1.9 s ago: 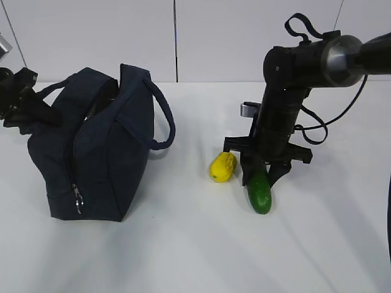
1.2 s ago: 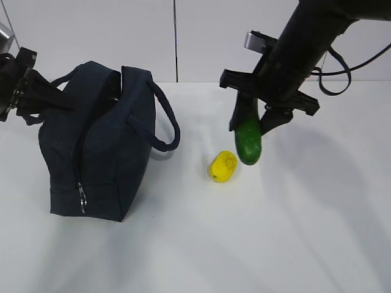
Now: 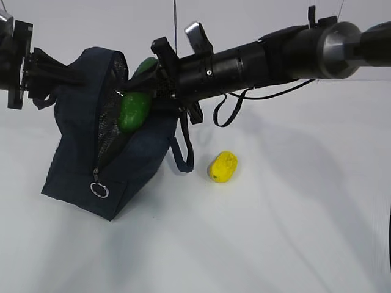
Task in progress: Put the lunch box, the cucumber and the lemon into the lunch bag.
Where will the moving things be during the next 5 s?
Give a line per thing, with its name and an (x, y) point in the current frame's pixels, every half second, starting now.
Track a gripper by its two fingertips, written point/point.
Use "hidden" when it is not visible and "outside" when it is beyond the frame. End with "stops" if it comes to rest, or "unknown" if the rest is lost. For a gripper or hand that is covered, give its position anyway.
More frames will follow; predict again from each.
navy lunch bag: (107, 137) (106, 137) (105, 138) (104, 140) (102, 141) (95, 143) (91, 143) stops
green cucumber: (138, 96) (138, 105) (124, 116) (110, 126) (100, 134) hidden hidden hidden hidden hidden hidden
robot's left gripper: (84, 82)/(84, 82) (84, 82)/(84, 82) (84, 82)/(84, 82) (84, 85)/(84, 85) (75, 110)/(75, 110) (61, 119)/(61, 119) (56, 118)/(56, 118) stops
robot's right gripper: (134, 87)/(145, 104) (134, 95)/(146, 113) (125, 96)/(142, 121) (130, 94)/(146, 119) (150, 99)/(173, 118) (196, 106)/(224, 117) (223, 134)/(253, 142) (220, 149)/(248, 157) (215, 159)/(243, 166) (216, 164)/(243, 171) (217, 164)/(244, 170)

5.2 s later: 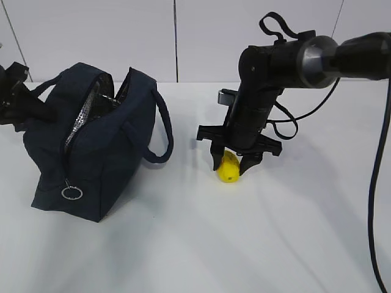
yellow lemon: (228, 167) (200, 132) (172, 97) (138, 79) (123, 94) (101, 121) (86, 139) (84, 141) stops
robot's left gripper: (56, 118)/(56, 118) (56, 119)/(56, 118) (58, 117)/(58, 117) (61, 111)/(61, 111) stops
robot's right gripper: (221, 165)/(243, 170) (226, 169)/(245, 172) (194, 117)/(212, 120) (131, 74)/(149, 86) (103, 68)/(123, 80) (107, 94)/(133, 106) (104, 91)/(130, 103) (108, 62)/(130, 71) (129, 70)/(152, 76) (135, 69)/(158, 75) (157, 96)/(180, 100)

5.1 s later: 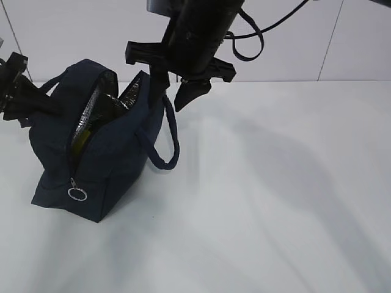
navy lunch bag: (96, 142) (95, 142) (95, 142) (96, 142) (108, 134) (138, 113) (171, 102) (196, 115) (218, 127) (222, 129) (222, 131)
yellow lemon: (84, 142) (82, 142) (82, 142) (84, 143) (99, 138) (133, 126) (167, 119) (192, 129) (213, 137) hidden hidden
robot's left gripper: (62, 112)/(62, 112) (62, 112)/(62, 112) (62, 112)/(62, 112) (62, 111)/(62, 111) (67, 107)/(67, 106) (103, 94)/(103, 94) (146, 80)/(146, 80) (167, 84)/(167, 84) (186, 96)/(186, 96) (187, 104)/(190, 89) (171, 95)/(176, 72)
robot's right gripper: (159, 99)/(181, 103) (148, 108)/(170, 113) (142, 102)/(163, 108) (145, 110)/(166, 115) (157, 114)/(159, 114) (186, 84)/(187, 83) (224, 51)/(225, 50) (256, 82)/(257, 82) (274, 86)/(275, 86) (269, 87)/(274, 86) (249, 72)/(280, 69)

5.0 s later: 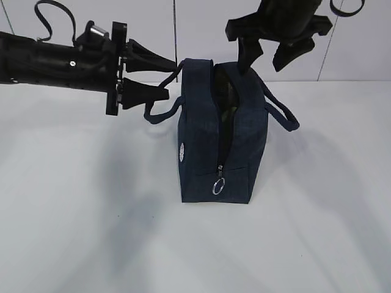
robot's left gripper: (171, 95)/(176, 72) (147, 99)/(155, 84) (112, 109)/(121, 101) (104, 92)/(113, 84) (104, 93)/(113, 84) (105, 91)/(115, 82) (105, 90)/(115, 81) (105, 91)/(115, 81) (106, 90)/(115, 81) (108, 88)/(117, 78) (108, 88)/(117, 78)
robot's right gripper: (249, 72)/(280, 69) (260, 31)/(294, 29) outside (303, 52)/(330, 43) (299, 163)/(322, 151) (258, 177)/(277, 166) (229, 214)/(246, 201) (216, 197)/(232, 186) (215, 182)/(232, 173) (215, 193)/(231, 182) (215, 198)/(230, 185)

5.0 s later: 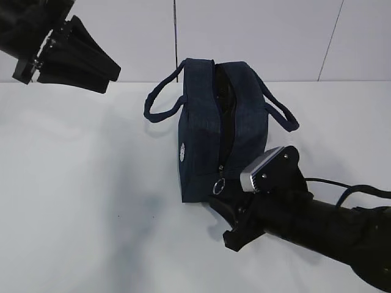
robot's left gripper: (108, 88)/(117, 78) (108, 88)/(117, 78) (108, 88)/(117, 78) (108, 88)/(117, 78) (108, 88)/(117, 78) (108, 88)/(117, 78) (108, 88)/(117, 78) (108, 88)/(117, 78) (108, 88)/(117, 78) (108, 88)/(117, 78) (113, 123)/(124, 120)
robot's right gripper: (215, 198)/(230, 185) (215, 193)/(230, 181) (212, 195)/(227, 183) (211, 184)/(227, 173) (212, 183)/(228, 172) (216, 180)/(226, 174) (218, 182)/(227, 176) (218, 185)/(228, 179) (222, 183)/(231, 178) (226, 181)/(227, 180) (227, 178)/(228, 178)

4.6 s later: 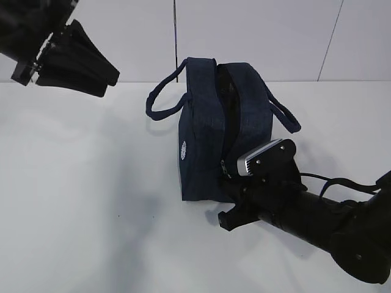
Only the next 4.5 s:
robot's left gripper: (106, 91)/(115, 82) (113, 133)/(123, 132) (112, 146)/(123, 148) (108, 175)/(121, 178) (147, 171)/(160, 180) (172, 172)/(186, 182) (179, 167)/(192, 178) (196, 160)/(209, 170) (203, 164)/(203, 164) (202, 166)/(203, 167)
robot's right gripper: (226, 181)/(227, 180) (226, 179)/(227, 178) (236, 190)/(237, 189) (236, 175)/(237, 174) (234, 166)/(235, 165) (235, 155)/(236, 155) (233, 140)/(234, 139) (234, 129)/(235, 129) (237, 128)/(238, 127) (233, 114)/(233, 113)

